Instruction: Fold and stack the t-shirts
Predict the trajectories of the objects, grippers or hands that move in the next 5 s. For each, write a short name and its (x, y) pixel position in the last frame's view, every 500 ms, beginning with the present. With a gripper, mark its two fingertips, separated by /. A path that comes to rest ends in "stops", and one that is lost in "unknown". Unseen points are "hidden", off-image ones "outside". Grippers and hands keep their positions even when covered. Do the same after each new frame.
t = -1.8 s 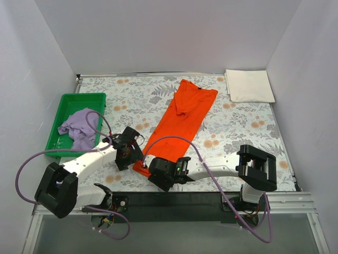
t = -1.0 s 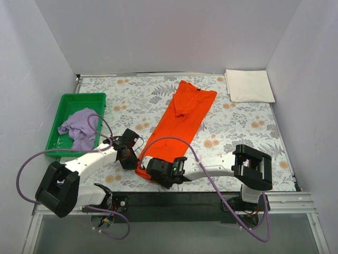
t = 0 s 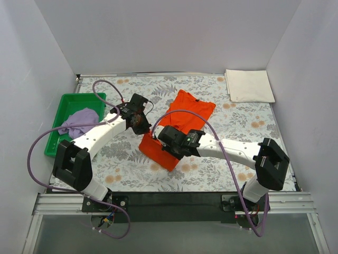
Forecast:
robot's left gripper: (149, 130)/(149, 130) (155, 125)/(155, 125) (157, 123)/(157, 123) (158, 124)/(158, 124) (159, 124)/(160, 122) (151, 122)/(158, 111) (150, 135)/(154, 131) (160, 151)/(162, 147) (164, 151)/(167, 145) (159, 165)/(160, 165) (164, 147)/(166, 144)
robot's right gripper: (176, 152)/(176, 152) (184, 142)/(184, 142) (186, 139)/(186, 139) (188, 140)/(188, 140) (188, 141)/(189, 139) (189, 136)/(192, 132) (172, 136)/(175, 134) (190, 133)/(193, 132) (187, 140)/(191, 139) (192, 165)/(195, 164) (192, 163)/(195, 163)

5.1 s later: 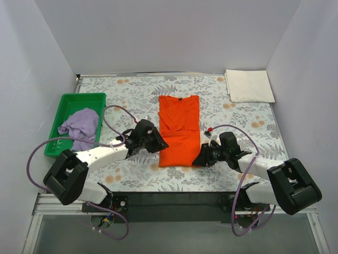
orange t-shirt: (180, 131) (180, 131) (180, 131) (180, 131) (180, 131) (179, 136) (175, 157) (175, 150) (174, 143) (173, 137) (172, 136)
robot's left gripper: (167, 146)/(168, 143) (158, 150)/(161, 144) (159, 166)/(167, 154) (160, 165)/(167, 157) (162, 165)/(168, 159) (166, 164)/(166, 164) (161, 196)/(161, 196) (155, 157)/(155, 157) (154, 138)/(154, 138) (152, 133)/(152, 133) (151, 130)/(151, 130)
robot's right gripper: (192, 163)/(195, 162) (195, 160)/(198, 159) (204, 157)/(210, 157) (198, 161)/(204, 160) (196, 163)/(201, 162) (198, 163)/(198, 163) (202, 187)/(202, 187) (194, 146)/(194, 146) (191, 126)/(191, 126) (188, 122)/(188, 122) (187, 119)/(187, 119)

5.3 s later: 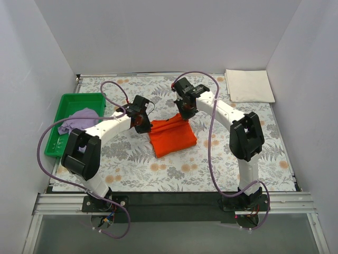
orange t-shirt: (172, 136) (172, 135) (171, 134) (171, 134) (171, 133) (171, 132) (173, 131) (176, 130) (176, 130) (178, 128) (181, 125)
robot's left gripper: (150, 129)/(150, 129) (151, 128)/(151, 128) (144, 129)/(151, 119) (157, 131)/(158, 129) (158, 121)/(160, 119) (157, 117)/(160, 111) (153, 119)/(155, 114) (151, 114)/(154, 106) (145, 125)/(150, 116) (144, 130)/(148, 122) (145, 130)/(148, 122)
robot's right gripper: (186, 119)/(186, 119) (186, 120)/(186, 120) (187, 116)/(191, 114) (182, 119)/(185, 118) (182, 119)/(184, 119) (173, 108)/(176, 108) (189, 115)/(192, 116) (187, 104)/(191, 105) (185, 110)/(189, 110) (186, 109)/(186, 109) (190, 106)/(190, 106)

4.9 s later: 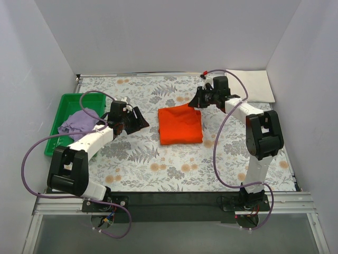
robot's left gripper: (145, 129)/(148, 122) (151, 127)/(153, 121) (159, 116)/(161, 111) (166, 113)/(166, 113) (166, 113)/(166, 113) (166, 112)/(166, 112) (164, 113)/(166, 110) (169, 102)/(171, 98) (174, 110)/(175, 109) (168, 118)/(170, 114) (165, 140)/(165, 140)
robot's right gripper: (189, 104)/(189, 104) (199, 111)/(199, 111) (198, 114)/(198, 114) (198, 114)/(198, 114) (200, 110)/(200, 110) (204, 111)/(204, 111) (203, 111)/(207, 112) (202, 102)/(205, 102) (200, 114)/(202, 114) (187, 117)/(189, 117) (192, 142)/(194, 142)

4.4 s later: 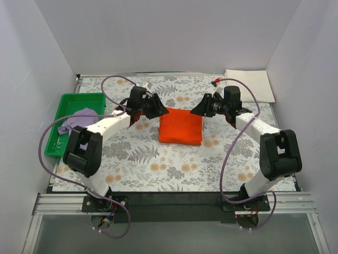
robot's left gripper: (166, 114)/(169, 110) (166, 139)/(166, 139) (161, 135)/(162, 133) (168, 115)/(169, 112) (164, 117)/(167, 112) (185, 136)/(195, 135) (194, 145)/(200, 147) (195, 145)/(195, 145) (197, 140)/(197, 140) (198, 141)/(198, 141) (200, 138)/(203, 138)
robot's right gripper: (191, 111)/(194, 111) (190, 142)/(191, 143) (194, 123)/(196, 124) (191, 115)/(193, 116) (201, 112)/(203, 114) (215, 121)/(226, 124) (216, 137)/(228, 140) (207, 135)/(217, 142) (197, 127)/(203, 136) (189, 125)/(193, 131) (190, 130)/(191, 130)

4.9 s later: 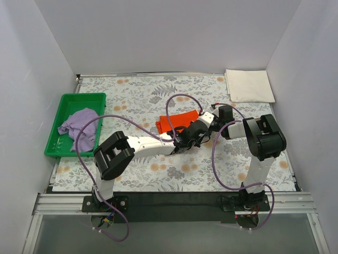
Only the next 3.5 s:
orange t-shirt: (179, 127) (200, 109) (220, 91) (237, 79) (243, 80) (246, 84) stops
robot's left gripper: (201, 138)/(202, 138) (172, 136)/(187, 130) (147, 146)/(160, 135) (145, 151)/(158, 140) (147, 153)/(160, 142) (147, 154)/(160, 143) (148, 153)/(161, 142) (138, 131)/(149, 116)
robot's right gripper: (190, 129)/(191, 130) (198, 109)/(199, 109) (225, 79)/(226, 79) (246, 75)/(247, 75) (255, 78)/(255, 78) (255, 83)/(261, 82) (254, 80)/(266, 79) (250, 81)/(264, 84)

